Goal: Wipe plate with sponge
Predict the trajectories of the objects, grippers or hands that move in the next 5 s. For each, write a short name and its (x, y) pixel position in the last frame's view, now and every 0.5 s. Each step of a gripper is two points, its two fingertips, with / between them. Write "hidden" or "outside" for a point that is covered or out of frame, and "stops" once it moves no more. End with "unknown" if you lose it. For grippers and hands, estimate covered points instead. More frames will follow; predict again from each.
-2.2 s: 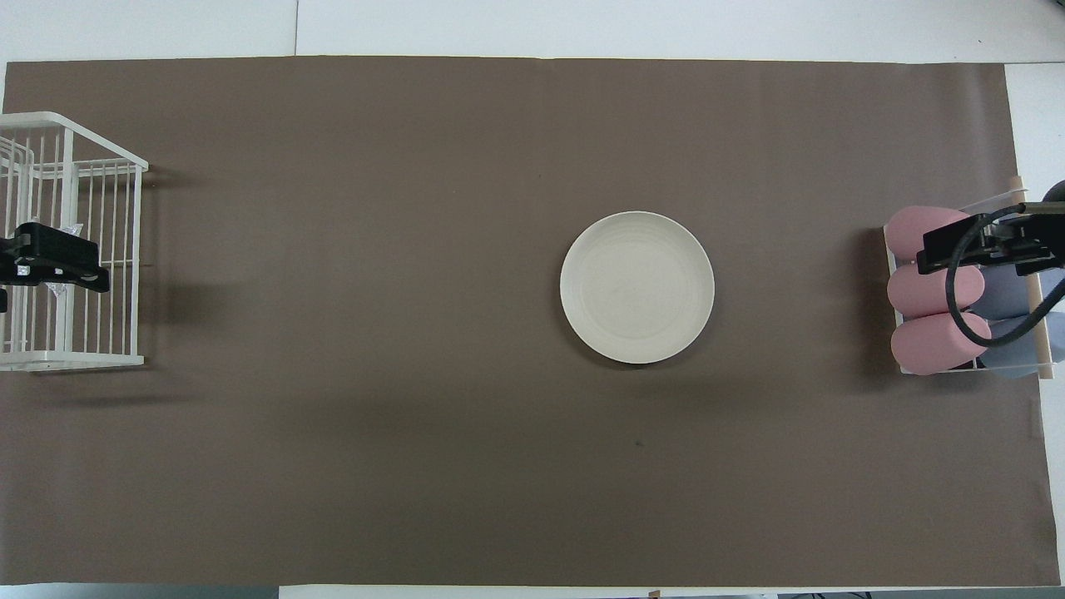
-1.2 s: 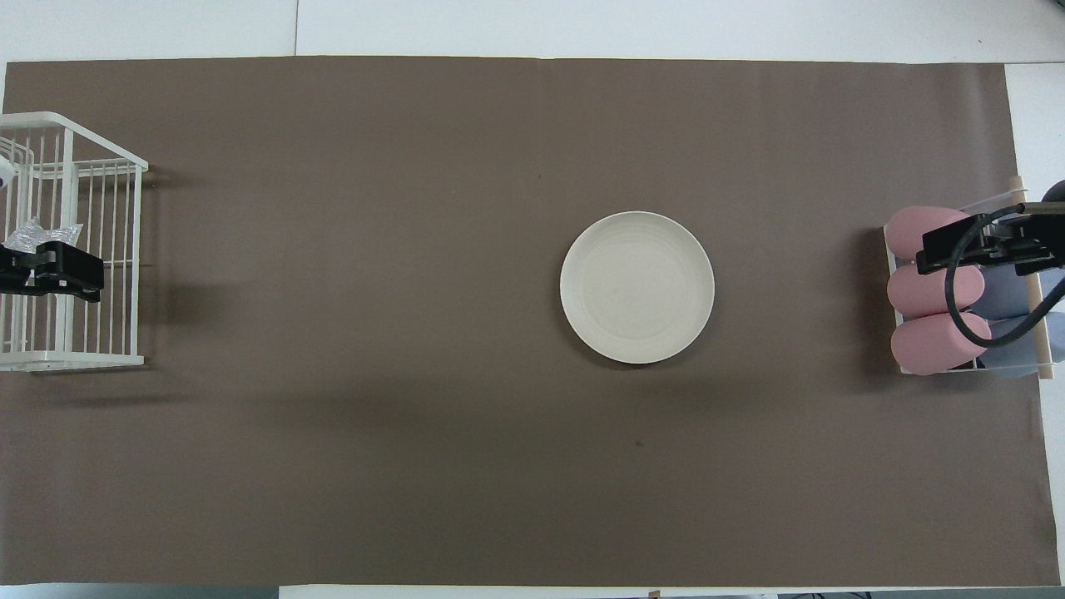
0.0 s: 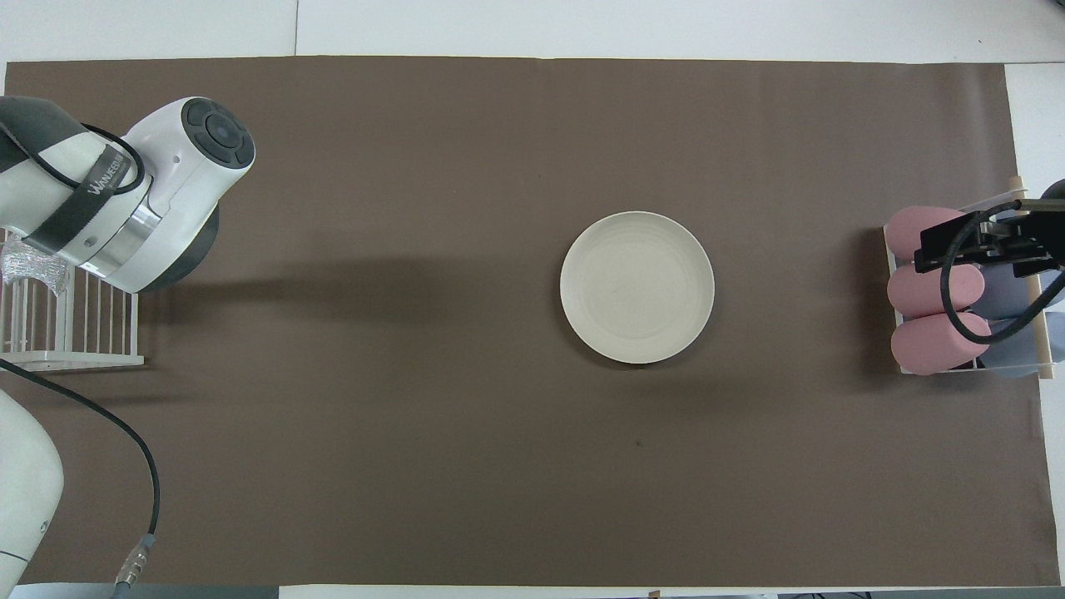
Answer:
silver mesh sponge: (35, 265) (35, 265) (35, 265) (101, 270) (221, 276) (302, 282) (368, 337) (431, 403) (472, 454) (471, 466) (471, 467)
robot's left gripper: (99, 245)/(13, 220) (80, 247)/(29, 238) (55, 245)/(49, 245) (101, 245)/(95, 246) (224, 246)/(220, 248) (279, 254)/(276, 257) (337, 311)/(337, 313) (395, 378)/(395, 379) (442, 447)/(443, 447) stops
robot's right gripper: (1014, 264)/(921, 261) (1013, 265)/(919, 261) (1010, 264)/(917, 262) (1006, 270)/(912, 257) (944, 290)/(856, 250) (779, 367)/(718, 289) (710, 412)/(660, 324) (695, 423)/(647, 334) (632, 457)/(593, 363) (515, 531)/(493, 432) (495, 531)/(476, 434)

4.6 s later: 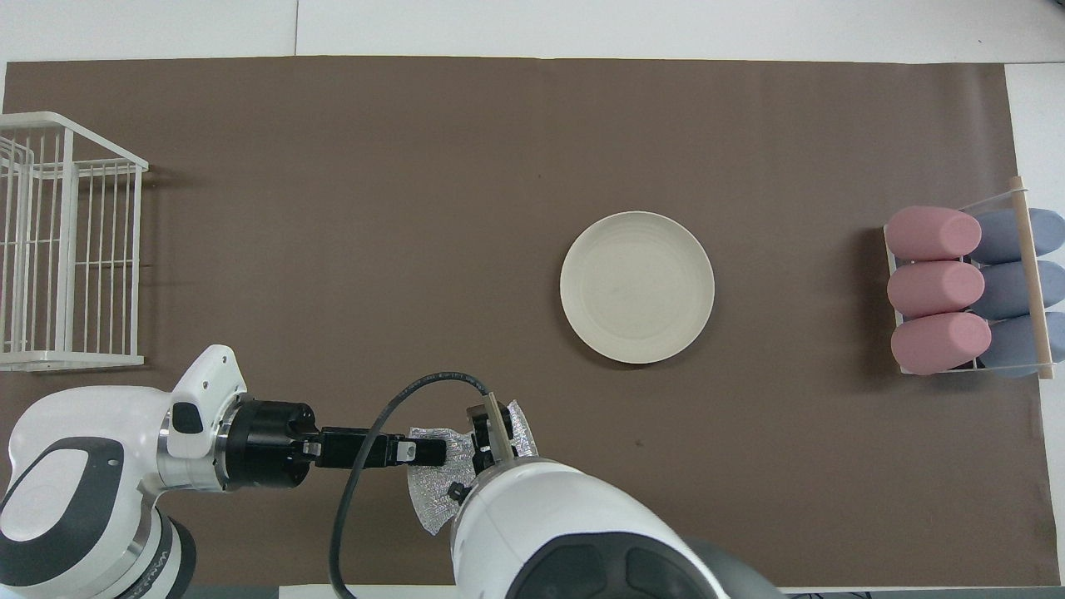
silver mesh sponge: (471, 466) (471, 467) (470, 470) (465, 476) (468, 471) (512, 391) (584, 295) (595, 299) (622, 298) (622, 298) (630, 295)
robot's left gripper: (441, 450)/(442, 450) (442, 453)/(442, 452) (441, 456)/(442, 455) (442, 460)/(443, 460) (435, 464)/(442, 463) (407, 459)/(417, 463) (375, 449)/(363, 457) (346, 448)/(313, 456) (300, 427)/(249, 430) (268, 405)/(206, 411) (269, 402)/(207, 410)
robot's right gripper: (507, 541)/(486, 442) (490, 525)/(472, 428) (493, 520)/(476, 426) (486, 484)/(479, 456) (486, 474)/(484, 464) (564, 368)/(561, 359) (611, 272)/(608, 266) (603, 300)/(600, 294) (638, 284)/(635, 279) (652, 278)/(649, 273) (609, 295)/(605, 290)

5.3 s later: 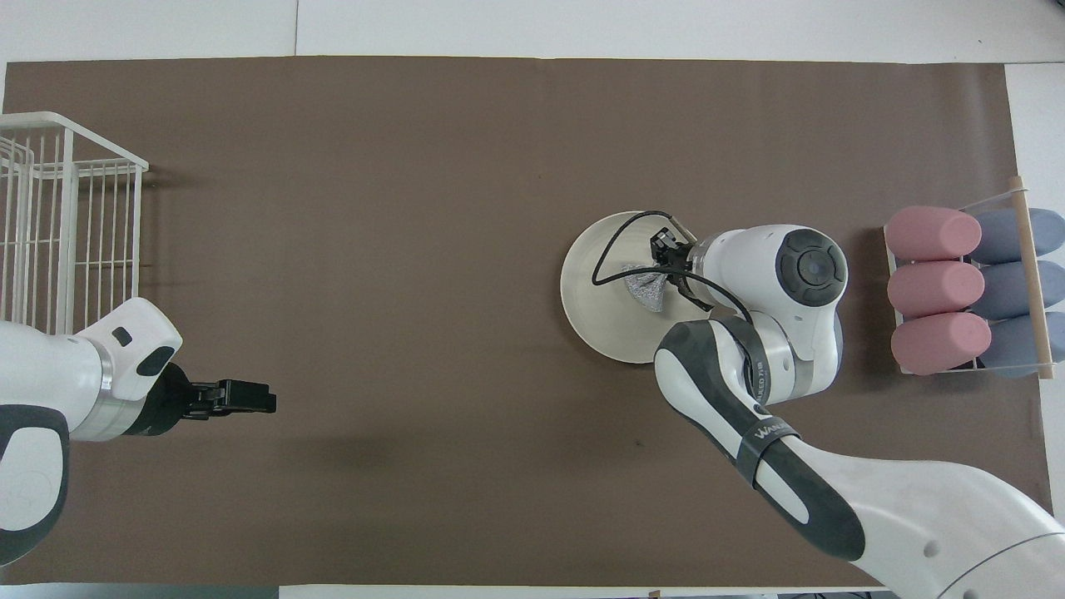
silver mesh sponge: (649, 289) (614, 297) (579, 308) (566, 322) (578, 370) (554, 407) (536, 400) (530, 410) (530, 403) (532, 388) (466, 376)
robot's left gripper: (269, 402)/(207, 410) (269, 402)/(206, 410) (268, 398)/(206, 406) (279, 390)/(220, 403) (342, 335)/(316, 370) (420, 340)/(408, 384) (524, 363)/(499, 408) (538, 380)/(520, 408) (530, 394)/(528, 397) (517, 390)/(515, 393) (449, 373)/(446, 376)
robot's right gripper: (660, 272)/(656, 267) (635, 281)/(631, 276) (596, 299)/(593, 294) (584, 312)/(581, 305) (612, 364)/(608, 355) (588, 401)/(584, 391) (572, 392)/(569, 382) (564, 398)/(562, 388) (567, 402)/(561, 381) (637, 392)/(589, 315) (790, 295)/(707, 258)

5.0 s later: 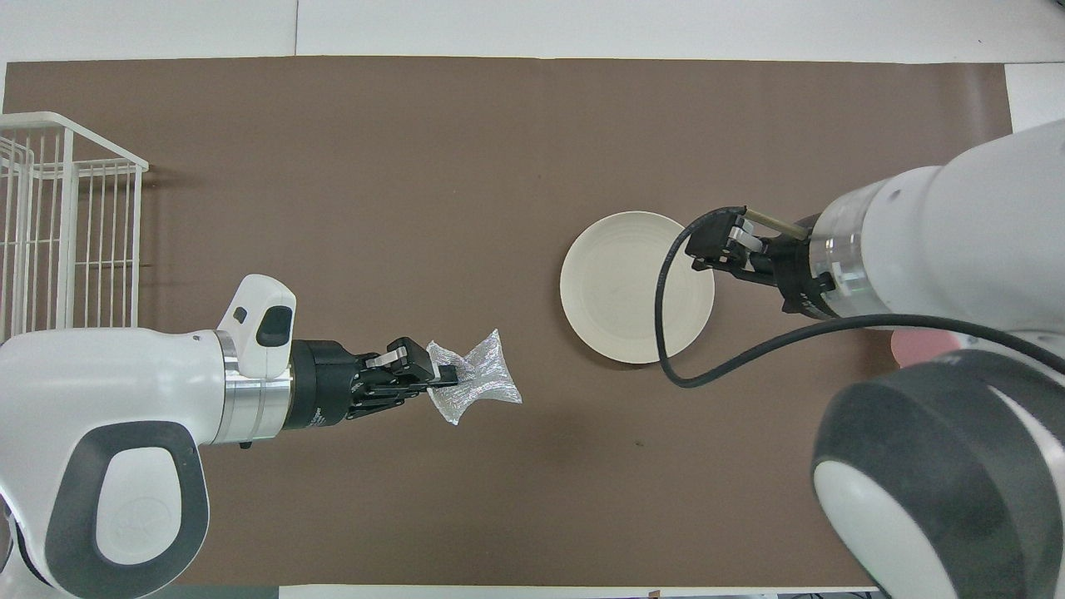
silver mesh sponge: (473, 376) (392, 374) (301, 369) hidden (137, 335) (57, 283) hidden hidden hidden hidden (38, 278)
robot's left gripper: (454, 374)/(451, 376) (388, 369)/(384, 371) (291, 354)/(286, 355) (212, 353)/(207, 353) (151, 317)/(146, 316) (66, 268)/(61, 267) (26, 249)/(21, 248) (49, 261)/(43, 260) (66, 263)/(41, 259) (99, 264)/(21, 252) (125, 258)/(41, 256)
robot's right gripper: (779, 301)/(696, 261) (908, 258)/(821, 253) (976, 271)/(884, 277) (1008, 283)/(913, 285) (1019, 273)/(925, 273) stops

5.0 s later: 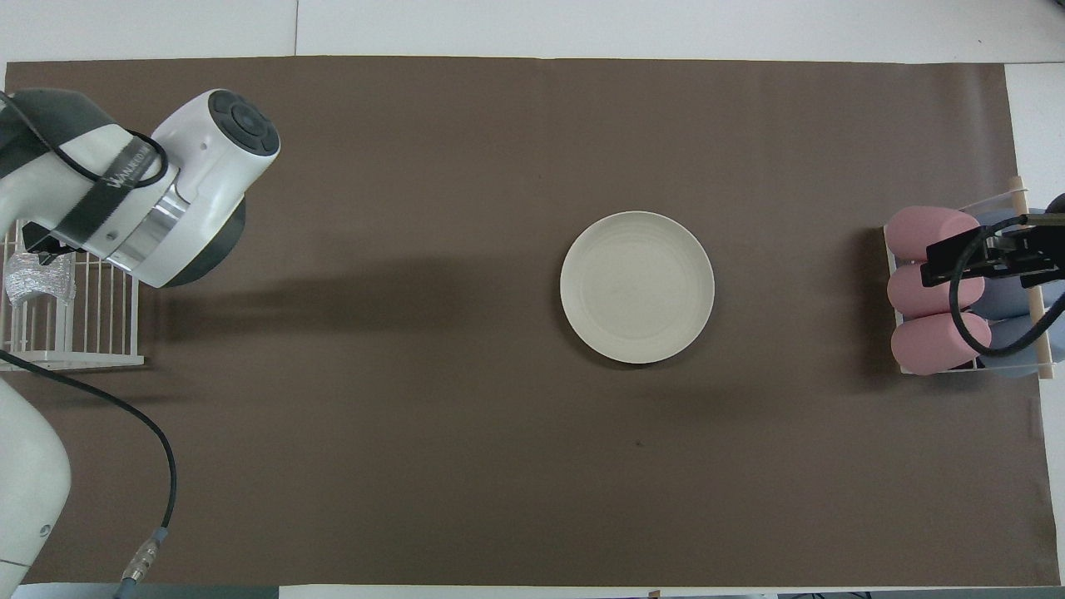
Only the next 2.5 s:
robot's left gripper: (126, 258)/(41, 257) (114, 257)/(14, 283) (112, 288)/(15, 321) (112, 287)/(17, 321) (120, 278)/(26, 304) (121, 276)/(28, 297)

